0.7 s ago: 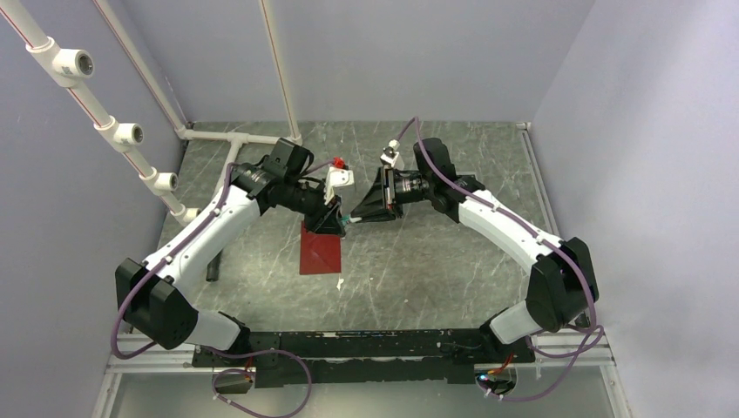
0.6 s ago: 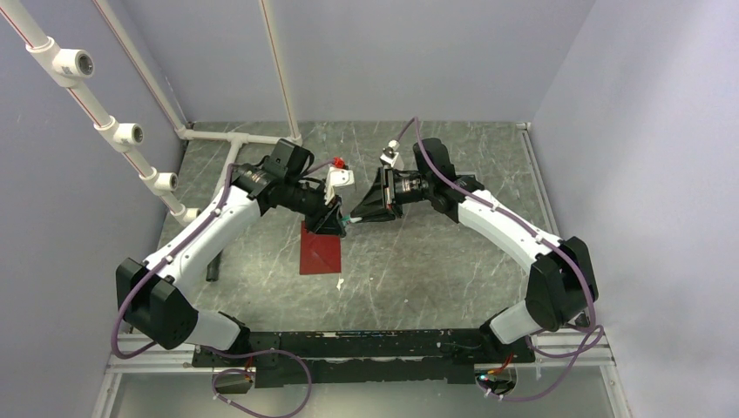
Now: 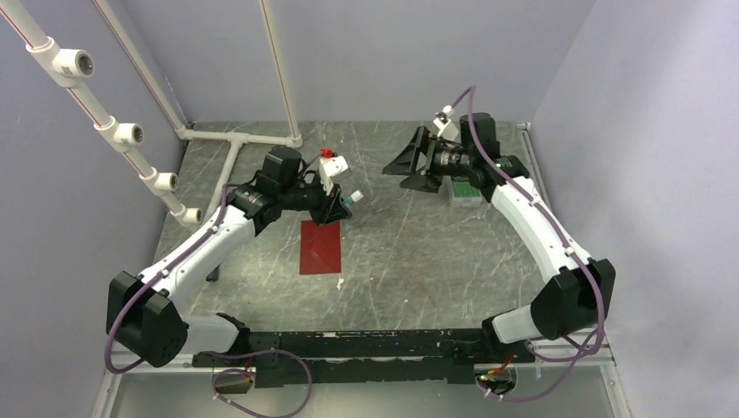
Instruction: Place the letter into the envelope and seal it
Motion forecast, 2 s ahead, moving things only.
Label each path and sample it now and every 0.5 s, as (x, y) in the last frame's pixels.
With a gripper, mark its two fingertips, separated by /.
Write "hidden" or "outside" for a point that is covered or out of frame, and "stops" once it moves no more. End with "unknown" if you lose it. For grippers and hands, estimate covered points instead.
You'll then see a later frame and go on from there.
green and white glue stick: (351, 201) hidden (281, 215) (274, 212) (273, 211)
robot's left gripper: (348, 209)/(350, 214) (303, 212)/(307, 214) (280, 215)/(295, 220) (270, 167)/(299, 174) (215, 181)/(256, 180)
robot's right gripper: (383, 171)/(399, 184) (394, 181)/(414, 193) (395, 188)/(417, 198) (417, 186)/(446, 196) (459, 173)/(494, 187)

